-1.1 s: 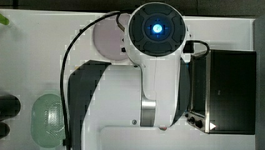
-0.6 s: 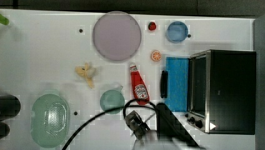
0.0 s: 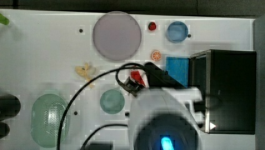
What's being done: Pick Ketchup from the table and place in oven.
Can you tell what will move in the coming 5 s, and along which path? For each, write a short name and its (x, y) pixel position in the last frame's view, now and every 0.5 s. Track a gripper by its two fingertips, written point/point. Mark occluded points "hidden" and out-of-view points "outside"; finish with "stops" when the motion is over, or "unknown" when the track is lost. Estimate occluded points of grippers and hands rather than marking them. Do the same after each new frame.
red ketchup bottle: (139, 85) (139, 85) (139, 85) (139, 84) (138, 81) (140, 81) (144, 80) (158, 62) (174, 76) (185, 82) (191, 82)
gripper: (160, 103)/(136, 86) (152, 100)/(132, 96) (153, 87)/(133, 89) (153, 93)/(137, 96) (144, 94)/(129, 98) (146, 89)/(134, 92) (150, 95)/(138, 98) (169, 77)/(154, 81) (180, 88)/(166, 90) (186, 98)/(174, 99) (192, 94)/(181, 94)

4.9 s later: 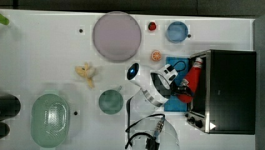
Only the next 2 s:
red ketchup bottle: (190, 82) (194, 82) (198, 83) (200, 86) (201, 88)
gripper: (190, 94)/(179, 94) (195, 93)/(179, 93) (190, 90)/(174, 86) (169, 75)/(152, 62) (161, 83)/(143, 66)

